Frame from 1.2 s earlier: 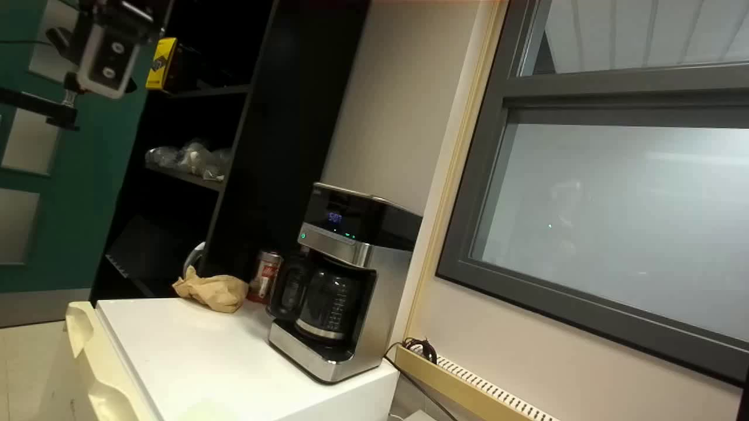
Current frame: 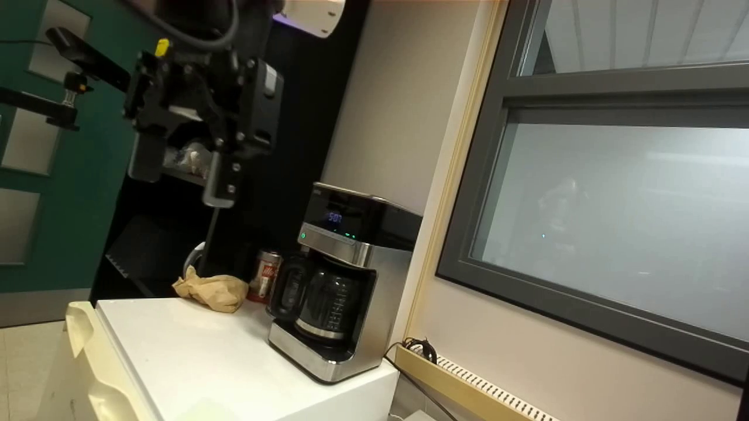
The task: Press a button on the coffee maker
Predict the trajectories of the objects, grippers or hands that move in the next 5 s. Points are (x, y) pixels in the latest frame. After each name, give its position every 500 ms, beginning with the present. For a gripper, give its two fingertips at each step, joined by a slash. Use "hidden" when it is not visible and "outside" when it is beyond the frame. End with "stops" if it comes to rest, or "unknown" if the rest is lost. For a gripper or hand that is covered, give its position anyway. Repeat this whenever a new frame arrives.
gripper: (212, 206)/(146, 182) (288, 220)/(256, 211) (316, 166)/(315, 166) (341, 208)/(341, 208) (331, 244)/(330, 244) (334, 241)/(334, 240) (334, 242)/(333, 241) (340, 240)/(339, 240) (345, 245)/(345, 245) (345, 248)/(344, 247) (344, 253)/(344, 252)

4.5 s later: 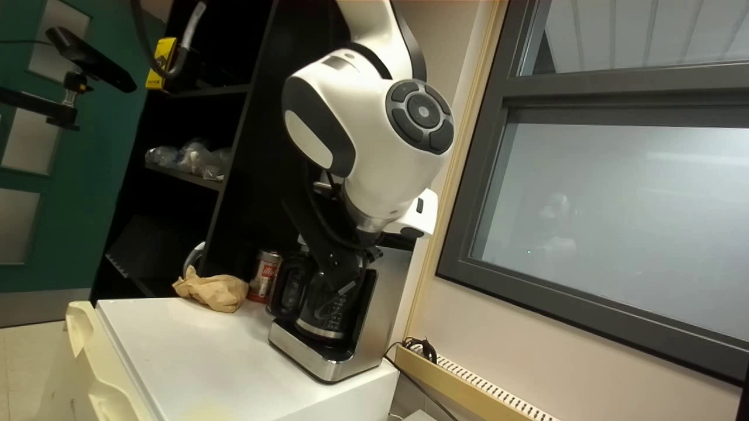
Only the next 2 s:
gripper: (345, 248)/(344, 248) (344, 253)/(344, 253) (338, 254)/(338, 254) (309, 264)/(308, 263) (268, 277)/(268, 277)

